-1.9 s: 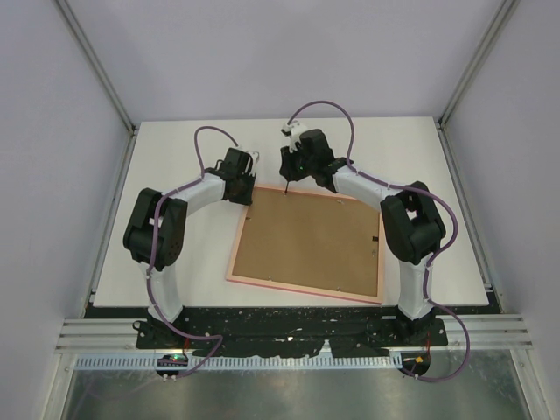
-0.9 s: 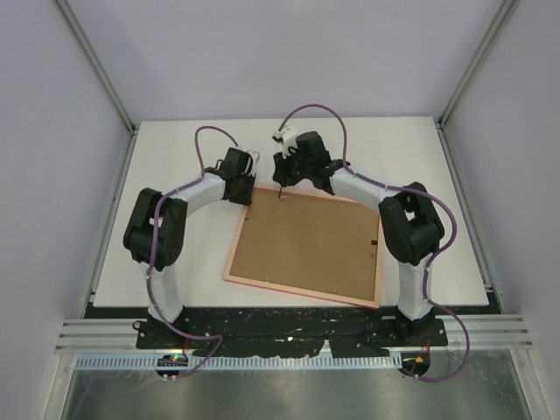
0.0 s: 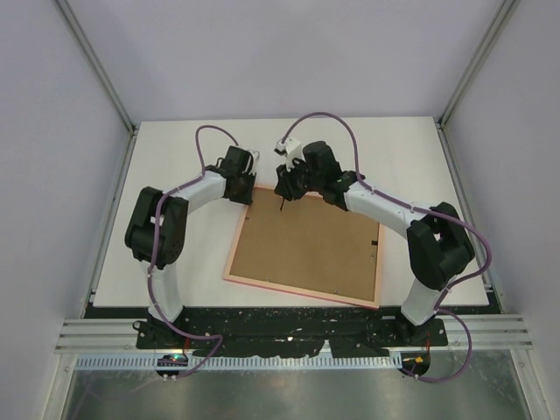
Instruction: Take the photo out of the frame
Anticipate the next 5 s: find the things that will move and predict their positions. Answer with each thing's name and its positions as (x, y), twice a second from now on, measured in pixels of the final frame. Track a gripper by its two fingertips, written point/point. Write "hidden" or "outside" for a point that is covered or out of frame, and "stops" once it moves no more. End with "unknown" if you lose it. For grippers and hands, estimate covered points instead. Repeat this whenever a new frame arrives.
pink picture frame: (310, 241) (304, 239) (304, 233) (316, 234) stops
thin black-shafted screwdriver: (286, 194) (285, 193) (284, 181) (274, 185) (266, 178) (261, 189) (263, 190) (262, 191) (260, 191) stops
robot's right gripper: (276, 190)/(281, 186) (275, 190)/(280, 186) (274, 176)/(280, 173) (267, 181)/(273, 179) (259, 173)/(265, 172) (254, 185)/(259, 184) (256, 187)/(262, 187) (252, 186)/(258, 185) (251, 187)/(257, 186) stops

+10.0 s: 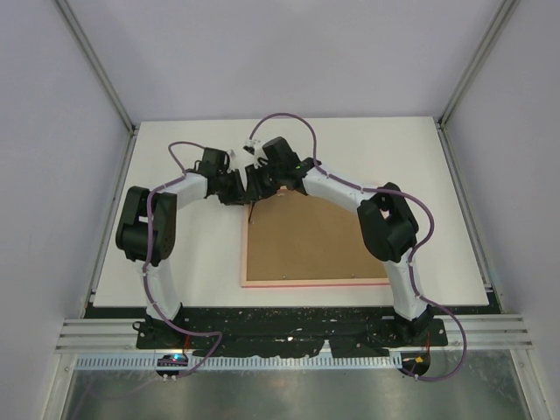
robot's right gripper: (246, 200)/(251, 197) (246, 202)/(251, 199) (246, 206)/(250, 202) (246, 212)/(250, 209) (245, 207)/(250, 204) (247, 200)/(252, 197) (246, 200)/(251, 197) (247, 202)/(252, 199) (247, 204)/(252, 201) (247, 204)/(252, 200) (249, 209)/(254, 205)

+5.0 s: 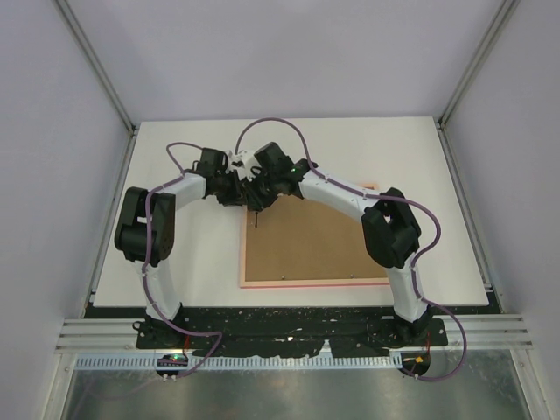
pink picture frame: (315, 234) (314, 234) (310, 225) (309, 222) (309, 220) (312, 215) (317, 206) (320, 200) stops
thin black-shafted screwdriver: (257, 208) (291, 208) (366, 207) hidden hidden hidden hidden hidden hidden hidden (399, 177)
robot's left gripper: (242, 203)/(246, 202) (242, 203)/(245, 201) (245, 187)/(248, 187) (239, 180)/(258, 180) (227, 229)/(245, 236) (231, 235)/(240, 239) (239, 216)/(243, 218) (235, 176)/(251, 181) (269, 202)/(282, 217) (266, 232)/(275, 245) (264, 238)/(272, 250)
robot's right gripper: (249, 209)/(254, 205) (285, 205)/(289, 200) (362, 201)/(369, 199) (397, 184)/(405, 183) (400, 186)/(408, 185) (402, 185)/(410, 185) (400, 186)/(408, 185) (400, 186)/(408, 185) (414, 186)/(422, 185) (426, 168)/(434, 164) (413, 171)/(418, 167)

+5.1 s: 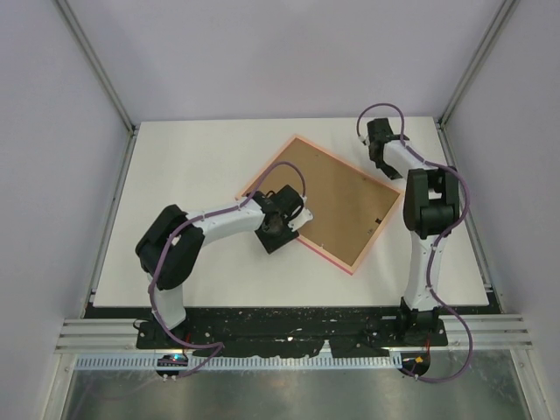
pink picture frame: (320, 200) (320, 200) (317, 204) (307, 210) (300, 209) (300, 211) stops
thin black-shafted screwdriver: (399, 177) (396, 181) (392, 191) (385, 209) (376, 218) (370, 236) (359, 220) (335, 188) (305, 142) (300, 142) (297, 146)
robot's left gripper: (264, 239)/(271, 250) (262, 237)/(269, 249) (263, 234)/(270, 246) (252, 231)/(260, 243) (241, 220)/(249, 233) (238, 211)/(246, 223) (247, 209)/(257, 221) (234, 194)/(249, 207) (230, 208)/(246, 211) (238, 212)/(252, 213) (241, 217)/(252, 217)
robot's right gripper: (404, 176)/(409, 172) (399, 181)/(404, 176) (392, 193)/(396, 188) (380, 213)/(385, 208) (369, 223)/(374, 217) (364, 241)/(368, 235) (351, 224)/(356, 219) (325, 186)/(331, 181) (300, 131)/(306, 128) (292, 134)/(298, 134) (288, 139)/(293, 140)

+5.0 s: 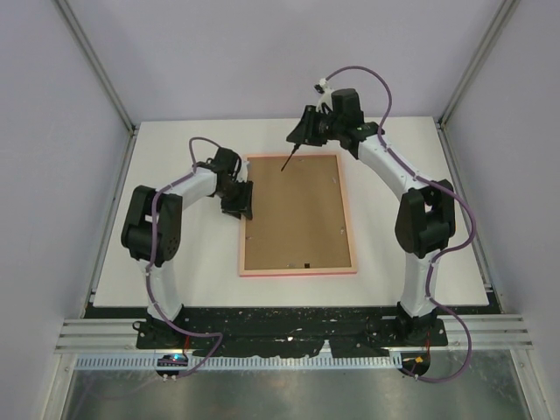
pink picture frame: (296, 212) (313, 213) (318, 213) stops
thin black-shafted screwdriver: (297, 146) (296, 147) (297, 147) (287, 150) (278, 154) (280, 156) (280, 158) (279, 161) (280, 164) stops
robot's left gripper: (242, 217)/(252, 217) (259, 222)/(266, 223) (263, 216)/(272, 217) (261, 209)/(269, 209) stops
robot's right gripper: (288, 140)/(293, 140) (287, 141)/(293, 142) (289, 144)/(294, 146) (279, 145)/(284, 146) (272, 151)/(278, 152) (274, 154)/(280, 155) (272, 155)/(278, 156) (272, 159)/(277, 160) (273, 162)/(279, 163) stops

